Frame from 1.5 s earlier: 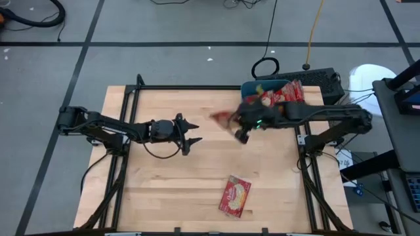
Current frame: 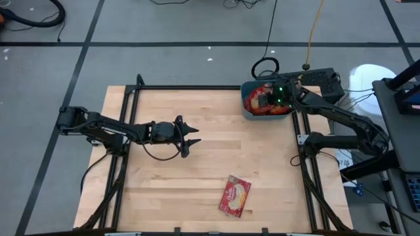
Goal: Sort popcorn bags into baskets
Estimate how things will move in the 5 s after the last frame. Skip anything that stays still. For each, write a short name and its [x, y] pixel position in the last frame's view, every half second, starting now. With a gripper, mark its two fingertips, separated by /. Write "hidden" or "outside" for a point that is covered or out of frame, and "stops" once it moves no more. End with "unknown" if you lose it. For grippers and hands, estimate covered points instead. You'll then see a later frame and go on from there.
robot's left gripper: [199, 131]/[201, 139] [198, 132]/[200, 140] [197, 130]/[199, 138] [197, 129]/[199, 138] [197, 129]/[199, 138] [197, 130]/[200, 139] [199, 156]/[198, 165] [195, 171]/[194, 181] [199, 177]/[199, 186] [202, 167]/[203, 176] [201, 166]/[202, 176]
robot's right gripper: [262, 96]/[264, 95] [262, 90]/[267, 88] [259, 97]/[263, 96] [260, 102]/[261, 101] [257, 101]/[257, 101] [243, 131]/[244, 130] [236, 167]/[237, 163] [234, 184]/[235, 172] [233, 185]/[233, 175] [229, 177]/[229, 177] [229, 180]/[229, 179]

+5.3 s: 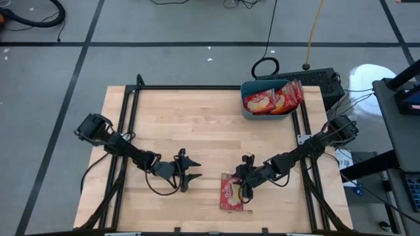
red popcorn bag: [232, 192] [232, 192] [228, 185] [228, 185] [228, 185] [228, 184] [225, 185] [224, 182] [222, 178] [220, 168] [218, 159]
robot's left gripper: [201, 166]/[202, 175] [201, 165]/[202, 174] [201, 165]/[202, 174] [201, 165]/[202, 174] [201, 173]/[201, 182] [210, 182]/[208, 192] [215, 175]/[216, 185] [215, 173]/[215, 182] [212, 166]/[212, 176] [196, 146]/[200, 155] [193, 147]/[195, 157]
robot's right gripper: [232, 182]/[232, 176] [232, 183]/[232, 176] [227, 171]/[227, 171] [225, 169]/[225, 168] [232, 173]/[236, 169] [232, 176]/[238, 171] [229, 178]/[232, 174] [229, 174]/[230, 172] [227, 171]/[227, 171] [227, 155]/[227, 155] [228, 144]/[228, 144]

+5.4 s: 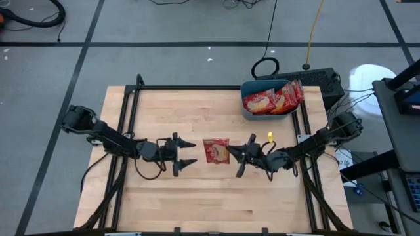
red popcorn bag: [217, 151] [214, 153] [213, 154] [206, 157] [202, 159] [202, 159] [202, 159] [203, 155] [222, 126] [243, 96] [253, 94]
robot's left gripper: [196, 145]/[197, 160] [203, 150]/[203, 163] [212, 159]/[212, 165] [201, 162]/[201, 163] [197, 163]/[197, 165] [197, 163]/[197, 165] [197, 163]/[197, 165] [198, 155]/[199, 163] [196, 139]/[199, 149] [196, 144]/[198, 152] [196, 144]/[198, 152]
robot's right gripper: [226, 146]/[226, 146] [225, 148]/[225, 148] [224, 148]/[224, 148] [224, 157]/[225, 152] [212, 152]/[217, 142] [204, 157]/[205, 147] [204, 155]/[204, 151] [205, 150]/[205, 150] [226, 125]/[226, 125] [249, 96]/[249, 96] [266, 88]/[266, 88]

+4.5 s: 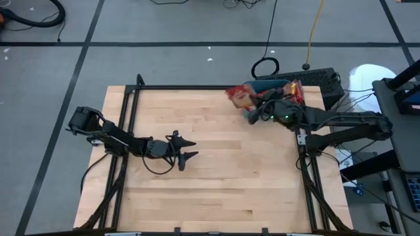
red popcorn bag: [243, 96] [253, 94] [258, 95] [259, 97] [260, 100] stops
robot's left gripper: [196, 144]/[198, 152] [196, 144]/[198, 152] [196, 144]/[198, 152] [196, 144]/[198, 152] [196, 144]/[198, 152] [197, 143]/[199, 152] [193, 146]/[193, 152] [186, 144]/[186, 144] [186, 140]/[186, 141] [185, 142]/[185, 142] [181, 144]/[181, 144]
robot's right gripper: [249, 96]/[249, 96] [266, 88]/[266, 88] [264, 94]/[264, 94] [267, 93]/[270, 93] [260, 89]/[265, 87] [244, 113]/[246, 108] [244, 131]/[244, 131] [244, 137]/[244, 137] [249, 139]/[249, 139] [250, 141]/[250, 141] [253, 144]/[253, 144]

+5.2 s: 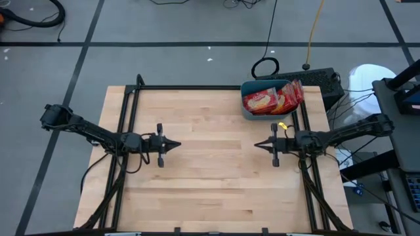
robot's left gripper: [181, 144]/[181, 144] [181, 146]/[181, 146] [176, 145]/[176, 145] [175, 144]/[175, 145] [175, 144]/[175, 145] [175, 144]/[175, 145] [172, 142]/[172, 142] [168, 142]/[168, 142] [164, 141]/[164, 141] [164, 134]/[165, 135] [165, 135]/[165, 136]
robot's right gripper: [254, 145]/[254, 145] [257, 147]/[257, 147] [261, 145]/[261, 145] [264, 144]/[264, 144] [263, 143]/[263, 143] stops

